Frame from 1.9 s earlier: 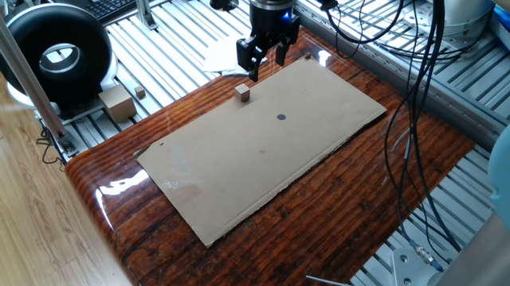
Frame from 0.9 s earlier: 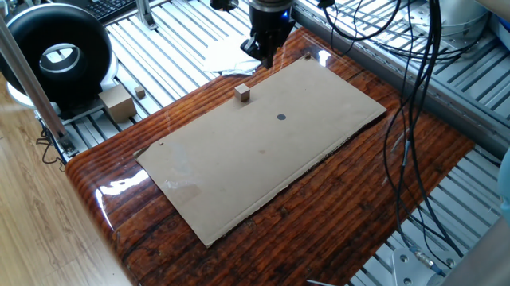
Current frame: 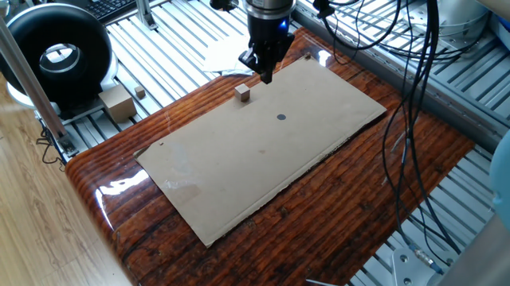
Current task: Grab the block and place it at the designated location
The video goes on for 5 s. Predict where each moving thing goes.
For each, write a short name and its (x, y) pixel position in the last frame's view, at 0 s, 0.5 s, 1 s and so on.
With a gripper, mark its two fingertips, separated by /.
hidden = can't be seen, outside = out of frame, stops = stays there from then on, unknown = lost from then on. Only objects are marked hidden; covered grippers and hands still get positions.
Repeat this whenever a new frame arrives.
gripper: (266, 81)/(266, 81) (266, 86)/(267, 86) (262, 84)/(263, 84) (243, 71)/(243, 71) (234, 64)/(235, 63) (228, 62)/(233, 59) (218, 67)/(231, 60) (221, 71)/(235, 62) (225, 81)/(239, 72) (228, 86)/(243, 77) (231, 88)/(244, 81)

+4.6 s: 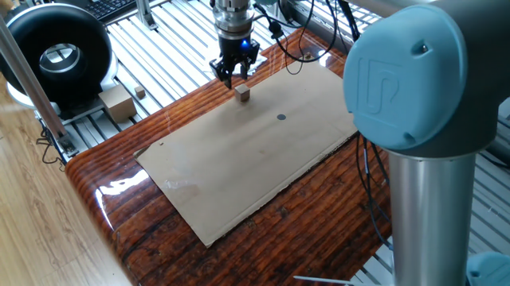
gripper: (228, 86)/(243, 78) (231, 88)/(244, 81) (231, 90)/(245, 83) (232, 89)/(246, 82) (236, 89)/(250, 81) (233, 90)/(248, 82) (234, 96)/(249, 88) (235, 96)/(249, 89) (234, 95)/(246, 89) (238, 93)/(242, 91) (239, 90)/(239, 90)

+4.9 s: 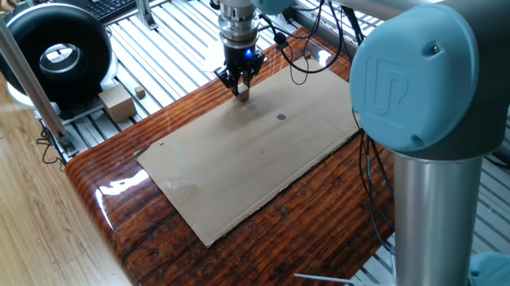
small wooden cube: (241, 92) (244, 88) (249, 86) (258, 87) (261, 87) (269, 95) (275, 101) (280, 107) (284, 112) stops
gripper: (240, 91)/(240, 91) (239, 87)/(239, 87) (248, 86)/(248, 85) (257, 86)/(258, 86) (259, 86)/(259, 86) (263, 90)/(263, 89) (277, 102)/(277, 102) (282, 108)/(282, 108) (282, 110)/(283, 110) (279, 113)/(284, 110) (277, 113)/(284, 110)

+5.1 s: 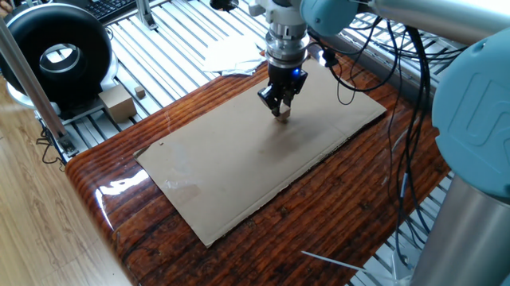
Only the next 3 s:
gripper: (275, 114)/(286, 108) (273, 115)/(287, 106) (272, 115)/(287, 106) (268, 110)/(283, 101) (271, 88)/(271, 87) (265, 77)/(265, 77) (260, 78)/(260, 77)

